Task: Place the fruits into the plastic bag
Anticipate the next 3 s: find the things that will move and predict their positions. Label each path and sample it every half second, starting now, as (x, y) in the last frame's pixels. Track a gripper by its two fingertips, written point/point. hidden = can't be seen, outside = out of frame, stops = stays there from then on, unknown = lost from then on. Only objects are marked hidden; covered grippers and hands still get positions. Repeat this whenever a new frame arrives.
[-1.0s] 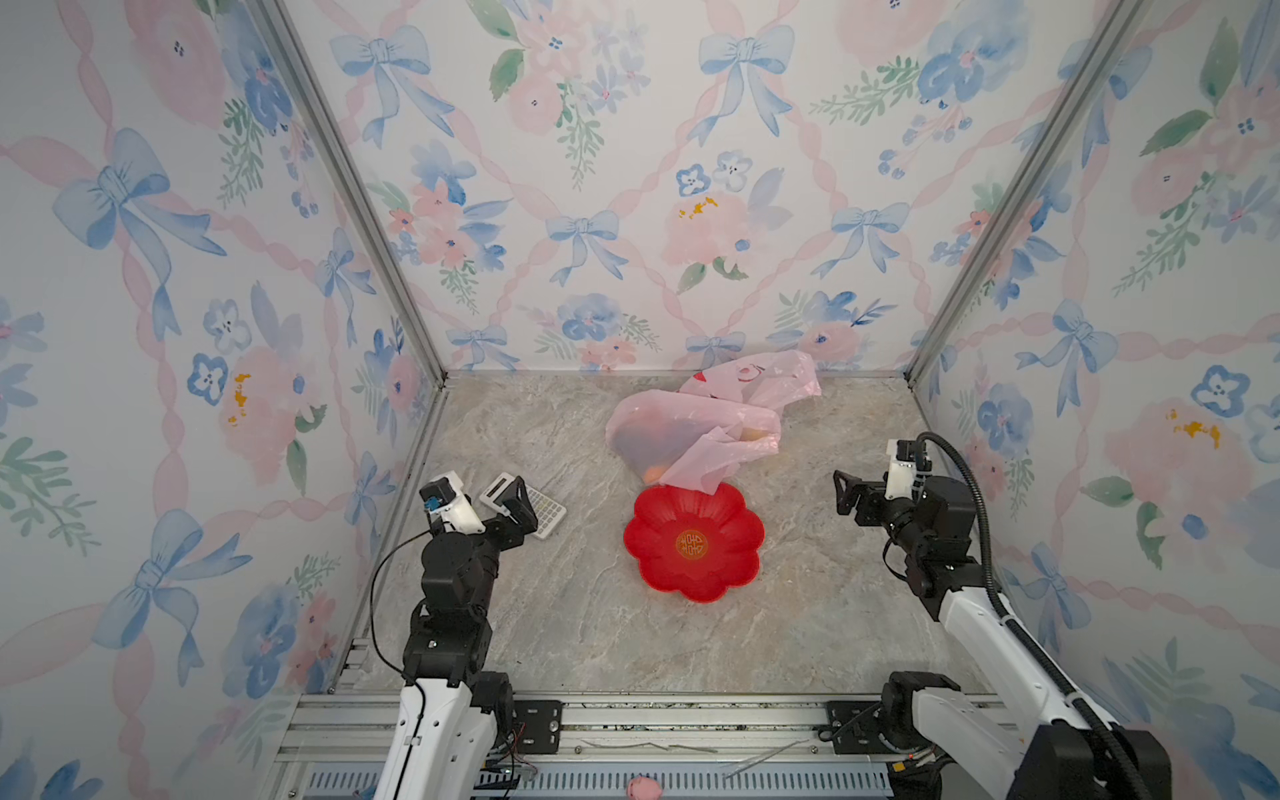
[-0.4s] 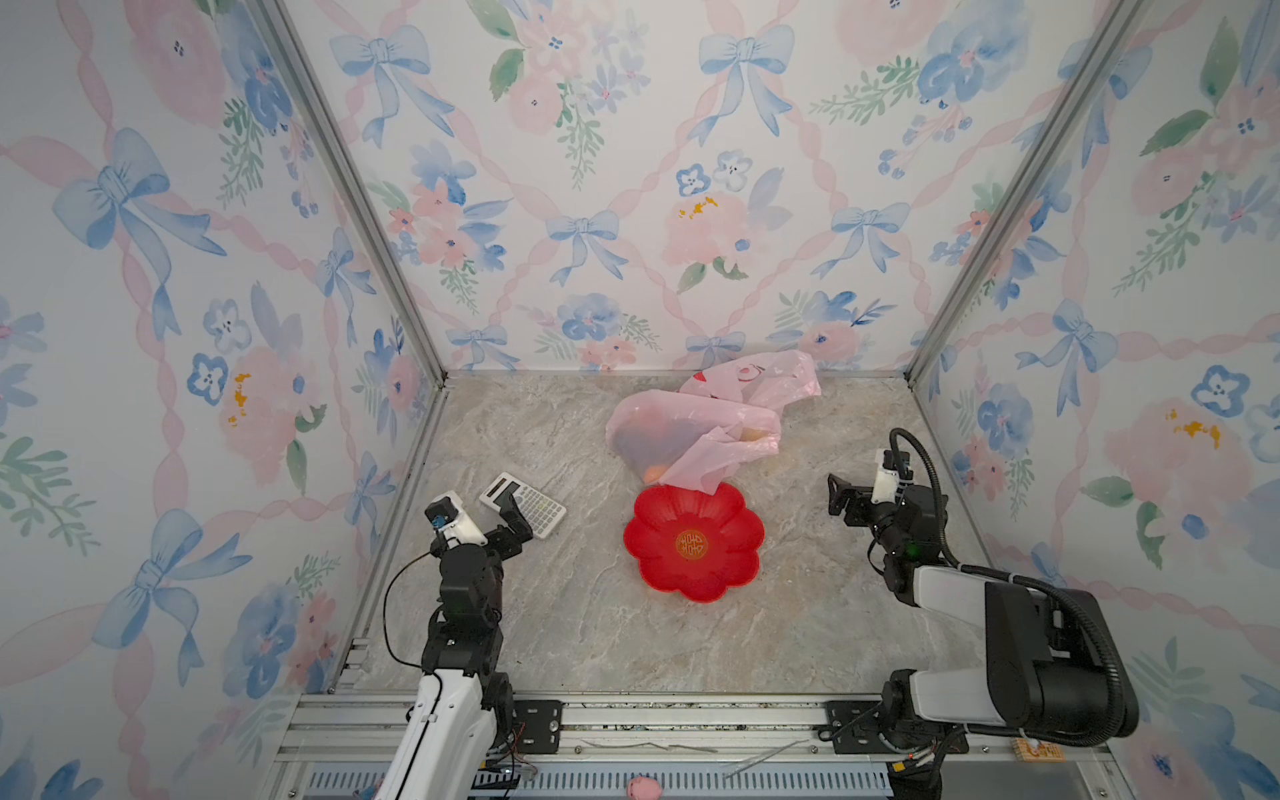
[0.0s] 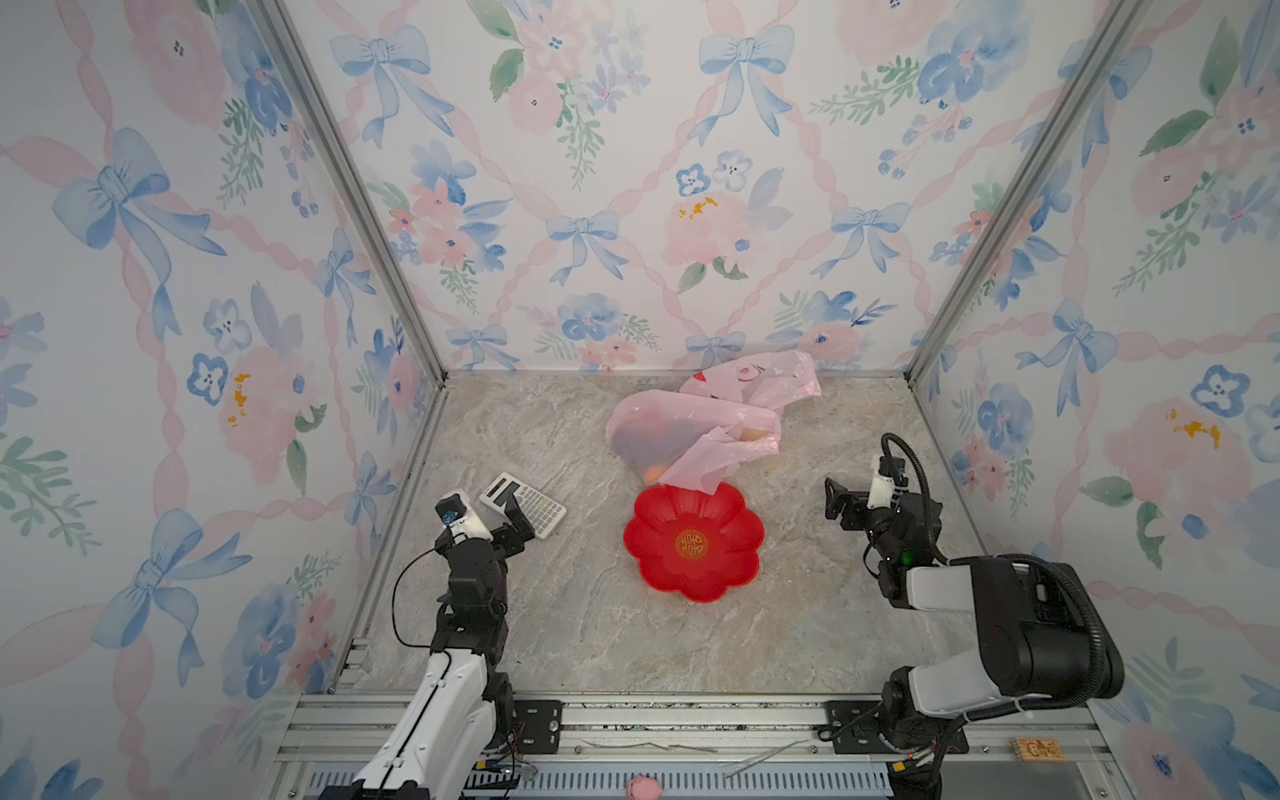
robot's left gripper: (462, 515)/(512, 495) (469, 502)/(520, 488) (476, 493)/(526, 483) (488, 492)/(538, 488) stops

